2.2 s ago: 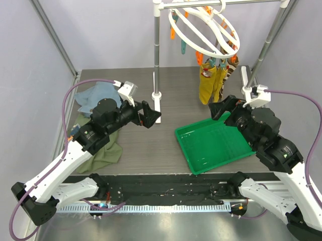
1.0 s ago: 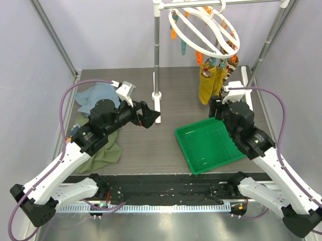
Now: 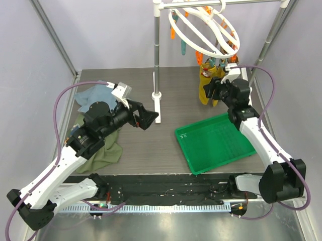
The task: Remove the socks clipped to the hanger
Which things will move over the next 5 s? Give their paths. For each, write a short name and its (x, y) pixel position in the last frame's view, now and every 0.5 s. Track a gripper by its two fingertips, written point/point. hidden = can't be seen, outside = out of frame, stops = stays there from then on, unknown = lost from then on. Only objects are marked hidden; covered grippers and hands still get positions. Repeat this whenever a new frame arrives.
yellow sock with bear motif: (206, 83) (201, 85) (196, 87) (192, 87) (189, 85) (187, 87) (188, 91) (190, 92) (190, 93) (190, 94) (190, 97)
yellow sock: (219, 83) hidden hidden hidden (212, 85) (213, 85) (213, 87) stops
brown striped sock: (227, 76) (227, 77) (227, 77) (226, 78) (224, 79) (224, 80) (222, 83) stops
brown argyle sock: (229, 65) (228, 65) (228, 65) (225, 65) (221, 65) stops
robot's left gripper: (143, 104)/(158, 113) (143, 105)/(159, 113) (145, 105)/(160, 113) (162, 98)/(176, 105) (178, 103)/(182, 106) (178, 109)/(178, 109) (181, 118)/(181, 118) (184, 117)/(184, 117) (183, 119)/(183, 119) stops
robot's right gripper: (205, 86)/(214, 85) (209, 86)/(209, 86) (193, 91)/(193, 91) (187, 90)/(187, 90) (183, 90)/(183, 90) (185, 88)/(196, 87) (194, 68)/(210, 69) (207, 55)/(221, 58) (196, 62)/(207, 63) (193, 63)/(202, 62) (198, 59)/(201, 59)

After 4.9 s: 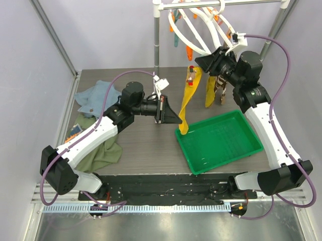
yellow sock with bear motif: (190, 95) (198, 114) (209, 134) (209, 147) (208, 151) stops
yellow sock: (211, 86) (209, 88) (209, 87) (209, 88) (209, 89) (209, 90) (209, 92) (204, 94) (202, 93) (200, 96) (198, 98)
brown striped sock: (220, 83) (219, 86) (218, 88) (217, 91) (216, 93) (217, 93) (220, 89) (219, 85) (217, 86) stops
brown striped sock: (223, 82) (223, 84) (223, 84) (222, 86) (220, 88) (220, 89) (223, 85) (221, 82) (221, 82) (220, 85) (221, 85)
robot's left gripper: (182, 121)/(182, 121) (181, 120)/(181, 120) (208, 136)/(208, 137) (200, 130)/(213, 135) (196, 98)/(211, 104) (207, 101)/(208, 102) (207, 103)/(207, 103) (201, 107)/(201, 107) (194, 108)/(194, 108) (194, 112)/(195, 112) (194, 112)/(194, 112)
robot's right gripper: (197, 59)/(201, 59) (197, 59)/(201, 60) (197, 60)/(200, 61) (197, 60)/(200, 61) (198, 60)/(201, 61) (197, 60)/(200, 61) (200, 61)/(204, 62) (212, 72)/(223, 75) (223, 64)/(236, 67) (208, 65)/(222, 67) (199, 64)/(212, 66)

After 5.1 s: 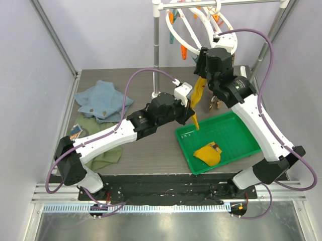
yellow sock: (198, 98) (197, 99) (198, 117) (200, 135) (202, 147) (197, 146) (195, 144) stops
brown striped sock: (216, 88) (213, 88) (212, 88) (212, 90) (212, 93) (211, 90) (210, 91) (212, 85) stops
brown argyle sock: (224, 70) (224, 70) (224, 70) hidden hidden (216, 75) (215, 74) (217, 71) (217, 71) (222, 68) (222, 68)
robot's left gripper: (194, 112)/(194, 112) (195, 113)/(195, 113) (198, 119)/(198, 119) (201, 124)/(201, 124) (199, 141)/(205, 145) (187, 131)/(202, 141) (172, 114)/(190, 125) (163, 109)/(182, 121) stops
robot's right gripper: (200, 63)/(213, 65) (208, 62)/(209, 62) (206, 61)/(209, 62) (202, 60)/(205, 61) (201, 61)/(204, 61) (197, 64)/(203, 65) (200, 71)/(210, 72) (201, 88)/(216, 88) (214, 87)/(227, 90) (213, 79)/(224, 81) (210, 79)/(217, 81)

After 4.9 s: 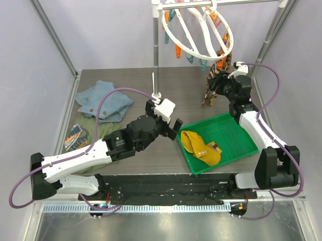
brown striped sock: (213, 84) (211, 85) (209, 86) (206, 86) (204, 85) (202, 90) (198, 98) (195, 102) (193, 103) stops
brown striped sock: (217, 82) (219, 83) (221, 85) (218, 89) (221, 90) (216, 91) (214, 93) (212, 94) (209, 94) (210, 96) (210, 93)
brown argyle sock: (222, 68) (222, 68) (221, 68) (224, 72) (226, 72) (223, 72) (224, 75) (223, 78) (222, 82) (221, 83) (221, 80)
robot's left gripper: (163, 109)/(181, 122) (164, 110)/(182, 122) (164, 110)/(182, 123) (180, 100)/(199, 111) (192, 98)/(204, 104) (197, 111)/(197, 111) (191, 118)/(192, 119) (189, 122)/(189, 122) stops
robot's right gripper: (209, 80)/(218, 82) (213, 81)/(213, 81) (213, 77)/(213, 77) (211, 78)/(211, 78) (210, 78)/(210, 78) (209, 84)/(213, 86) (221, 71)/(233, 76) (215, 70)/(227, 72) (208, 68)/(219, 69) (193, 71)/(205, 70) (197, 69)/(208, 68)

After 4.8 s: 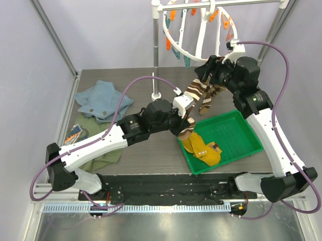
brown striped sock: (192, 103) (192, 103) (193, 103) (193, 103) (192, 102) (192, 105) (188, 124) (196, 133) (207, 137) (208, 138) (206, 137)
robot's left gripper: (190, 124)/(190, 124) (189, 124)/(189, 124) (189, 124)/(189, 124) (189, 123)/(189, 124) (188, 123)/(188, 123) (188, 123)/(189, 123) (189, 125)/(189, 125) (198, 126)/(198, 126) (214, 129)/(214, 130) (206, 124)/(221, 134) (184, 119)/(199, 132)
robot's right gripper: (196, 69)/(209, 68) (198, 69)/(209, 68) (200, 69)/(213, 69) (201, 69)/(216, 69) (198, 67)/(210, 66) (197, 68)/(204, 67) (198, 67)/(200, 67) (196, 68)/(211, 69) (223, 72)/(243, 76) (230, 80)/(251, 85) (223, 89)/(243, 93)

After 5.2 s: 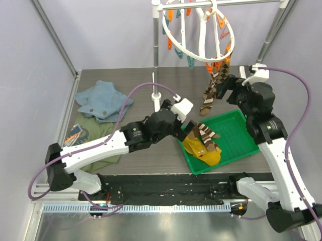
brown striped sock: (210, 93) (211, 92) (212, 92) (212, 91) (212, 91) (212, 90) (210, 90) (207, 90) (204, 95) (203, 100) (203, 100)
robot's left gripper: (174, 113)/(190, 128) (167, 114)/(182, 130) (164, 113)/(180, 129) (161, 111)/(177, 127) (160, 112)/(177, 128) (163, 114)/(179, 131) (163, 115)/(179, 131) (166, 116)/(182, 132) (172, 107)/(188, 121) (187, 105)/(201, 117) (198, 113)/(198, 113)
robot's right gripper: (218, 85)/(237, 88) (211, 88)/(225, 91) (203, 128)/(208, 130) (204, 140)/(208, 142) (213, 106)/(222, 109) (215, 86)/(225, 89) (211, 90)/(211, 90) (206, 89)/(206, 89) (203, 97)/(203, 97) (201, 99)/(201, 99) (203, 99)/(205, 100)

